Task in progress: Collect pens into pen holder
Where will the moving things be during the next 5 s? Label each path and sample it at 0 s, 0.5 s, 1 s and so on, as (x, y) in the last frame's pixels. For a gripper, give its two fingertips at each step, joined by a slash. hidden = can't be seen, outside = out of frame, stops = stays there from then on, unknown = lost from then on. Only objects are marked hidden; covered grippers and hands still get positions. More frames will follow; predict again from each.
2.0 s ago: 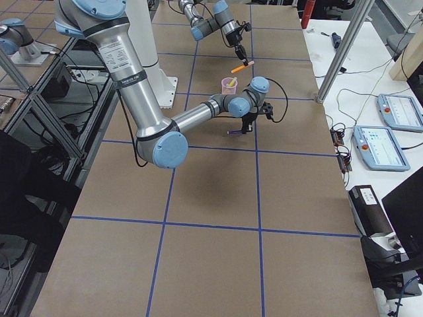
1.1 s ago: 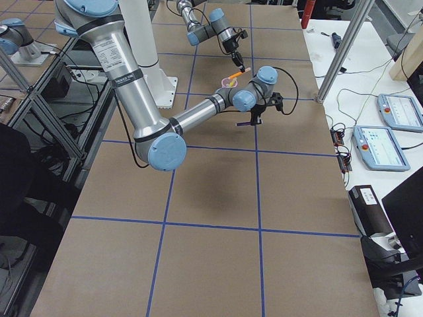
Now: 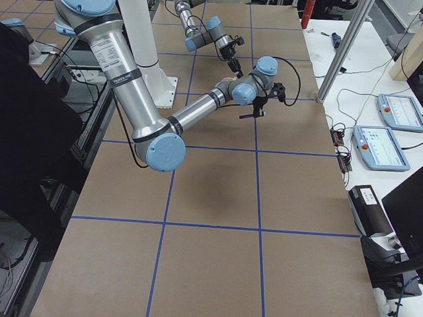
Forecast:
purple pen: (252, 116) (255, 106) (257, 95) (262, 77) (252, 69) (242, 63) (239, 68) (236, 73) (233, 78) (231, 81) (230, 84)
robot's left gripper: (242, 77)/(241, 79) (242, 72)/(238, 74) (251, 55)/(250, 58) (259, 42)/(258, 46) (261, 40)/(261, 45) (263, 34)/(262, 41) (265, 33)/(264, 40) (264, 33)/(263, 41) (264, 34)/(263, 42) (264, 34)/(263, 42) (266, 30)/(265, 38)
robot's right gripper: (255, 114)/(256, 117) (257, 107)/(258, 110) (263, 88)/(264, 90) (265, 74)/(266, 76) (255, 62)/(256, 65) (243, 61)/(245, 63) (237, 69)/(238, 71) (236, 74)/(238, 76) (235, 75)/(236, 77) (233, 68)/(238, 76) (236, 62)/(244, 74)

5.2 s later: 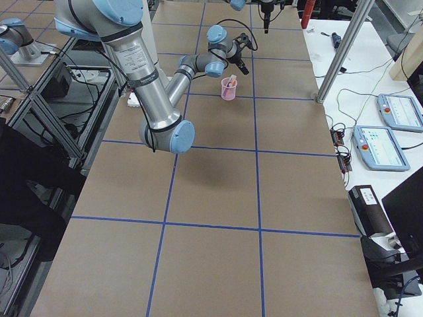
robot's left gripper: (268, 26)/(266, 34) (274, 7)/(269, 15) outside/(263, 4) outside/(258, 5) outside/(254, 1) outside outside stops
robot's right gripper: (240, 62)/(247, 73) (254, 73)/(261, 85) (253, 112)/(261, 125) (253, 143)/(258, 157) (261, 155)/(262, 173) (253, 179)/(253, 201) (246, 186)/(245, 209) (241, 187)/(238, 210) (237, 196)/(233, 220) (241, 198)/(237, 222) (241, 197)/(237, 221)

